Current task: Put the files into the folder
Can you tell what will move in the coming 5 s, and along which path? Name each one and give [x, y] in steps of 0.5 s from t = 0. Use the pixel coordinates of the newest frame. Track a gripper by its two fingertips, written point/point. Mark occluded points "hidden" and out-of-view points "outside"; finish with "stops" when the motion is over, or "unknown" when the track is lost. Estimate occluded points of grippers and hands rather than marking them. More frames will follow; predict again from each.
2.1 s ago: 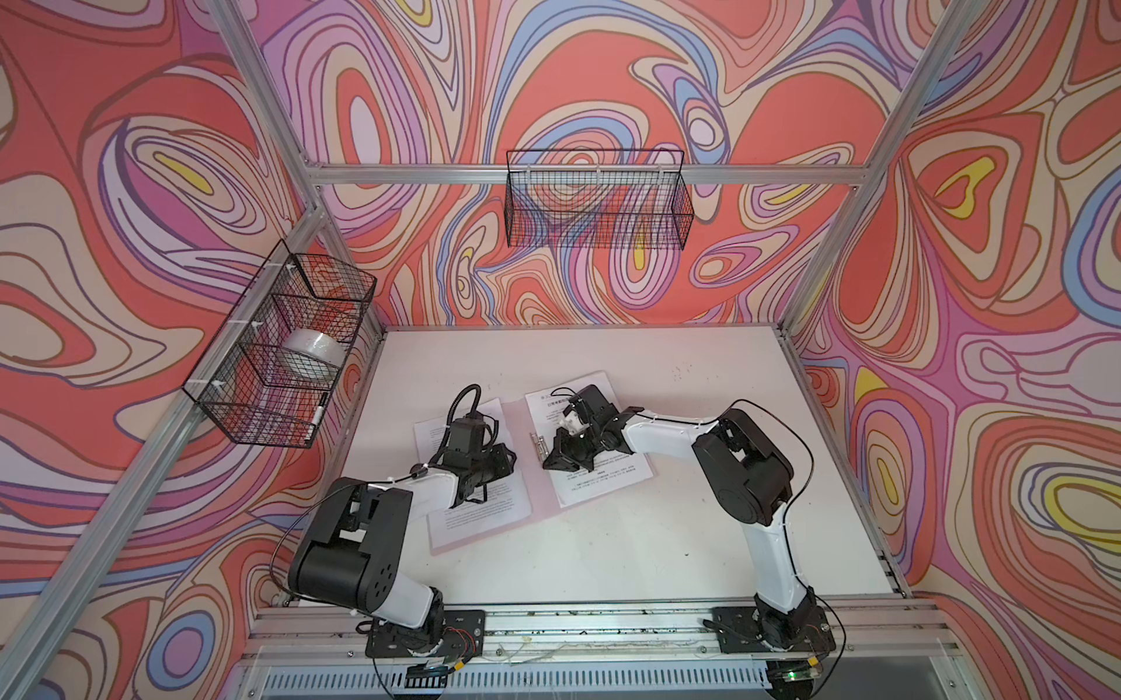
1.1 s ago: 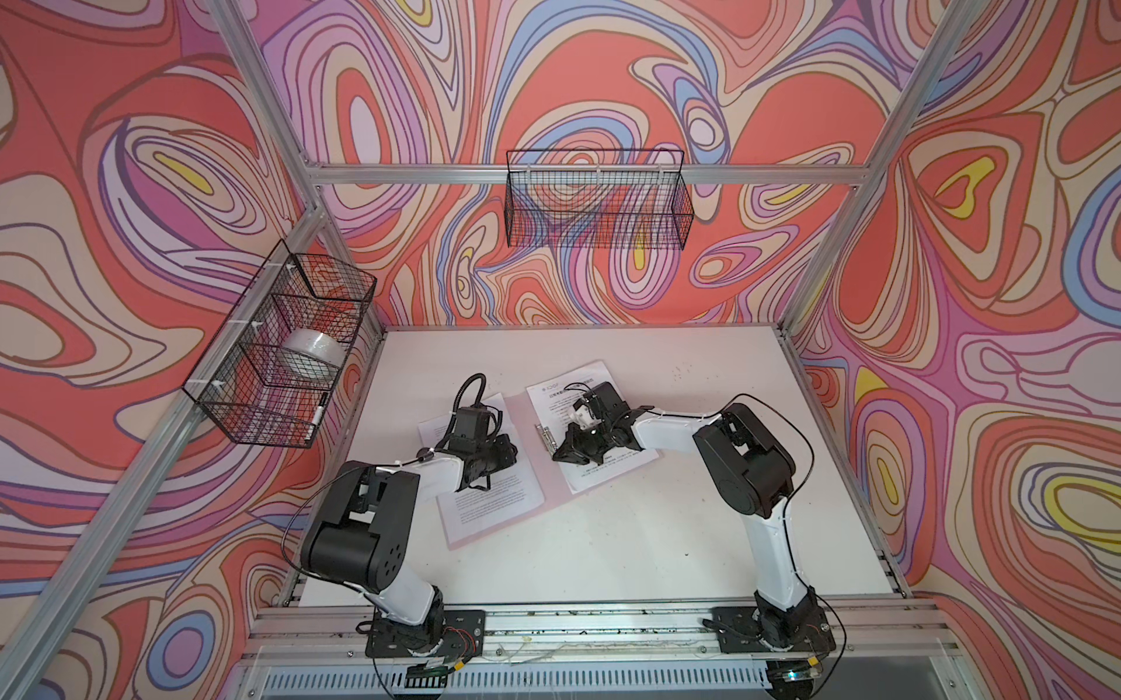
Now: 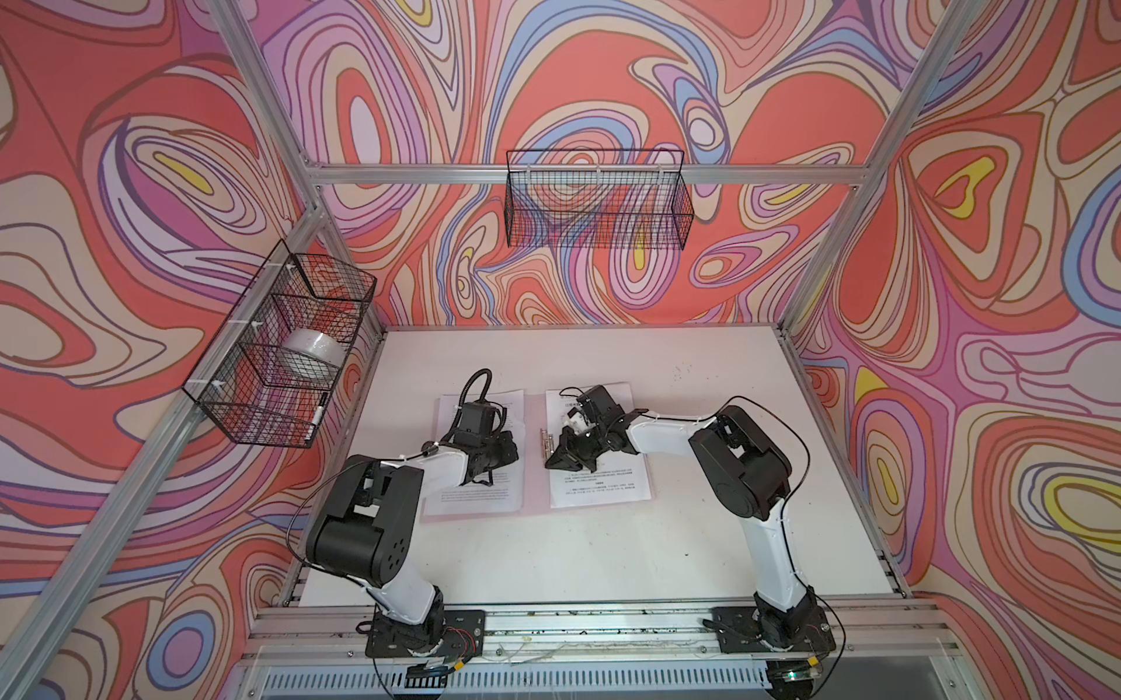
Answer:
robot's left gripper: [509, 451]/[516, 448] [512, 434]/[526, 430] [457, 424]/[476, 414] [412, 438]/[436, 421] [408, 456]/[432, 434] [420, 440]/[439, 417] [431, 424]/[446, 404] [435, 422]/[449, 403] stops
robot's right gripper: [546, 466]/[546, 466] [563, 429]/[577, 439] [607, 419]/[621, 428] [612, 429]/[626, 436] [611, 428]/[624, 435] [611, 427]/[622, 434] [609, 421]/[621, 427] [539, 390]/[548, 393] [529, 398]/[537, 401] [528, 407]/[530, 407] [527, 410]/[527, 410]

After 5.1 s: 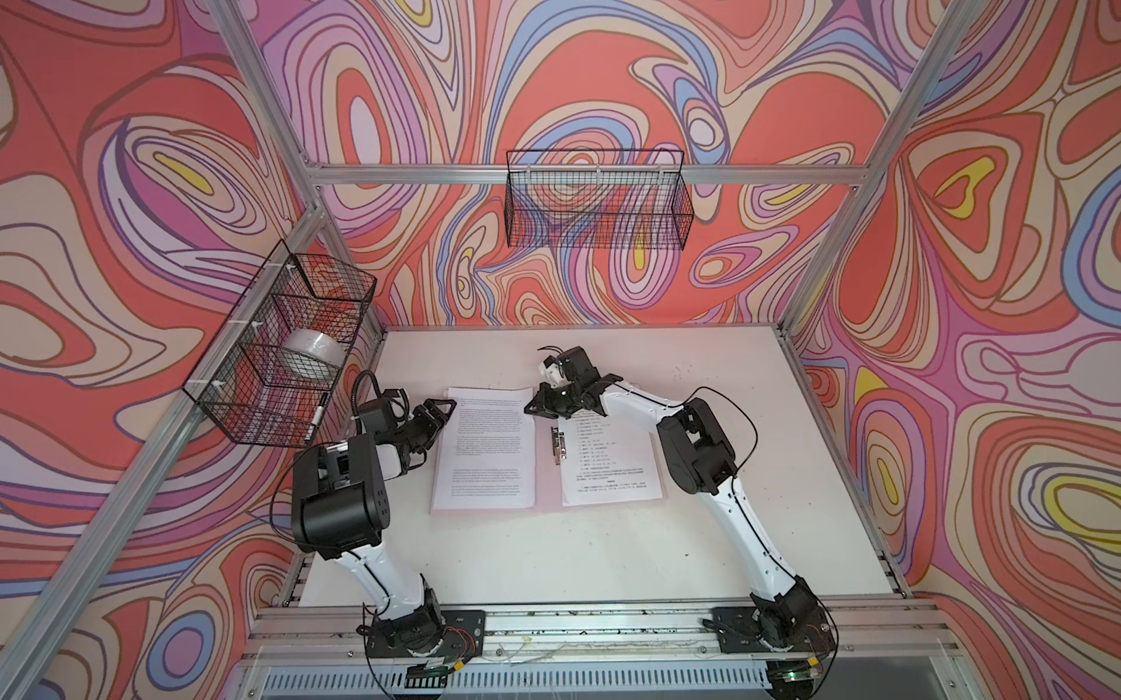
pink folder: [546, 446] [547, 446] [550, 445] [564, 440] [571, 446] [562, 455] [559, 454] [557, 453] [557, 452] [560, 446] [569, 440]
white text sheet: [485, 448] [486, 446] [489, 442] [506, 430] [515, 440] [502, 457] [499, 458] [497, 459] [497, 456] [503, 443] [519, 430]
robot's left gripper: [444, 421]/[455, 403] [446, 418]/[457, 401] [450, 414]/[459, 399] [469, 383]/[480, 370] [529, 354]/[546, 345] [513, 378]/[534, 368] [446, 435]/[469, 417] [442, 465]/[466, 445] [453, 479]/[474, 460] [467, 449]/[483, 432] [509, 416]/[525, 403]
robot's right gripper: [524, 410]/[524, 410] [520, 410]/[520, 410] [544, 384]/[559, 392] [629, 411]/[646, 421] [646, 444]/[663, 455] [641, 444]/[657, 455] [635, 438]/[650, 448] stops

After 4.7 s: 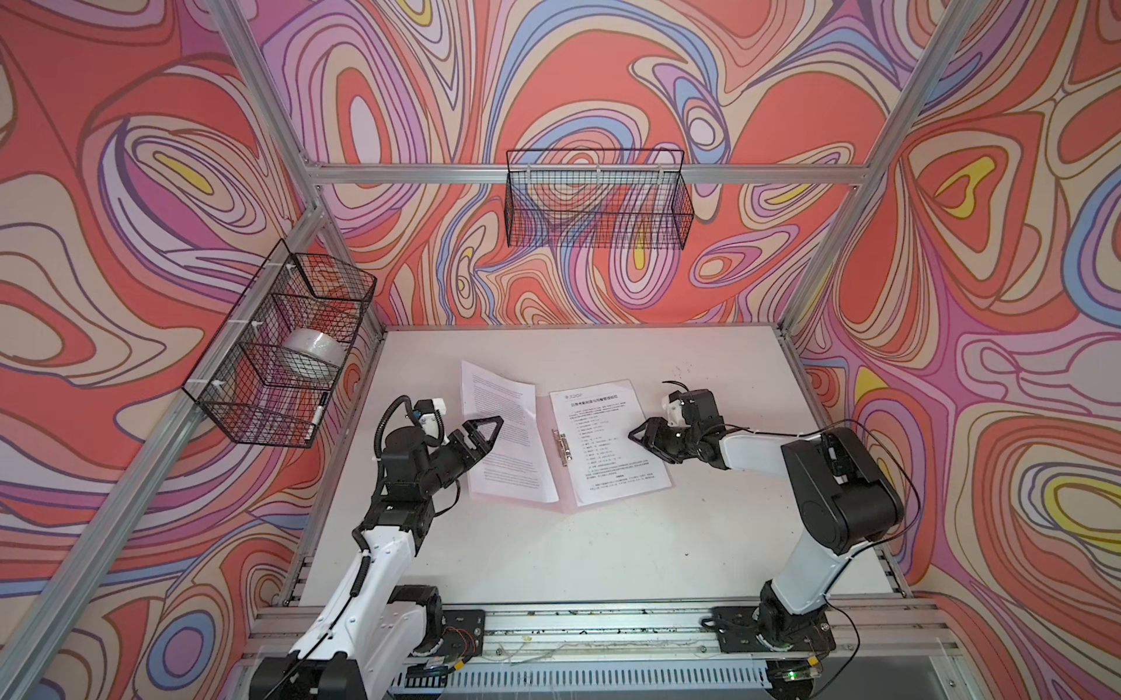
pink folder: [562, 443] [573, 438] [581, 436] [595, 436] [605, 437] [611, 438] [615, 441] [615, 444] [600, 443] [589, 443] [589, 443]
white text sheet: [506, 436] [528, 426] [538, 420] hidden hidden hidden hidden hidden hidden hidden hidden
robot's left gripper: [485, 436]/[501, 421] [522, 407]/[541, 393] [534, 402]/[559, 386] [570, 406]/[594, 395] [589, 414]/[611, 402] [594, 416]/[616, 405] [599, 439]/[622, 429] [595, 440]/[620, 432] [586, 440]/[614, 434] [568, 414]/[601, 412] [477, 388]/[522, 386]
robot's right gripper: [629, 438]/[643, 448] [626, 438]/[640, 447] [624, 438]/[637, 446] [624, 440]/[636, 448] [643, 454]/[659, 464] [674, 443]/[692, 456] [686, 444]/[705, 458] [662, 434]/[677, 446] [621, 423]/[636, 433] [632, 407]/[649, 417] [643, 384]/[678, 395]

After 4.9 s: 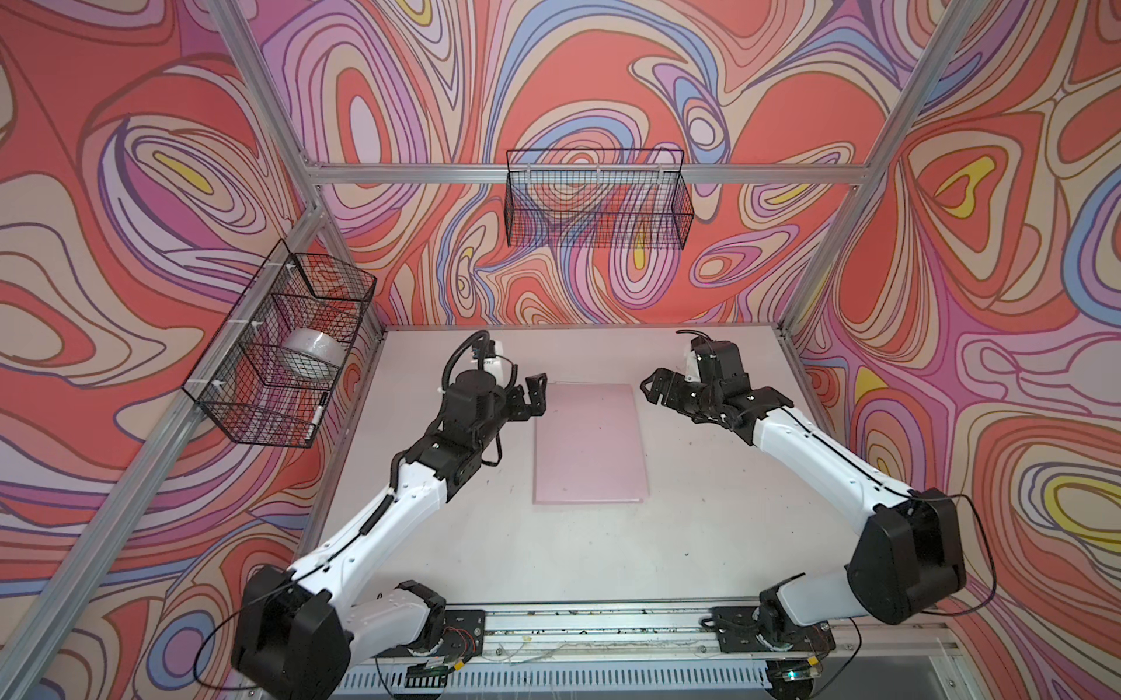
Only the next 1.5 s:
robot's left gripper: [500, 380]/[543, 378] [404, 450]/[451, 441] [412, 437]/[454, 428] [416, 428]/[459, 421]
robot's right gripper: [641, 385]/[675, 398] [651, 400]/[688, 409] [689, 393]/[733, 398] [708, 416]/[750, 421]

